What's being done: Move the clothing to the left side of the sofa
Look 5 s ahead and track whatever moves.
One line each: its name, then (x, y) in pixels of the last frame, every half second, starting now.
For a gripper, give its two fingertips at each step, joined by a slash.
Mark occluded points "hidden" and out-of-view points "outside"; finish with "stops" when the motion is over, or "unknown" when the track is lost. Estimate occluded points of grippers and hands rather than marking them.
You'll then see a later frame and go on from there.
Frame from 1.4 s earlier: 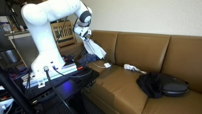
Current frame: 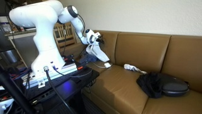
gripper: (103, 43)/(99, 43) (111, 51)/(107, 51) (115, 60)/(113, 58) (120, 66)/(118, 62) (122, 62)/(120, 58) (124, 66)/(124, 61) (124, 67)/(125, 62) (123, 67)/(123, 62) (129, 63)/(129, 58) (130, 64)/(130, 59) (128, 66)/(128, 61)

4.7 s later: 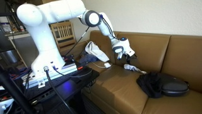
gripper: (130, 64)/(130, 59) (127, 66)/(127, 61) (126, 66)/(126, 62) (125, 66)/(125, 62) (127, 66)/(127, 61) (125, 66)/(126, 62) (127, 64)/(128, 60) (124, 64)/(126, 59) (126, 66)/(127, 62) (125, 66)/(127, 61) (127, 66)/(129, 62)

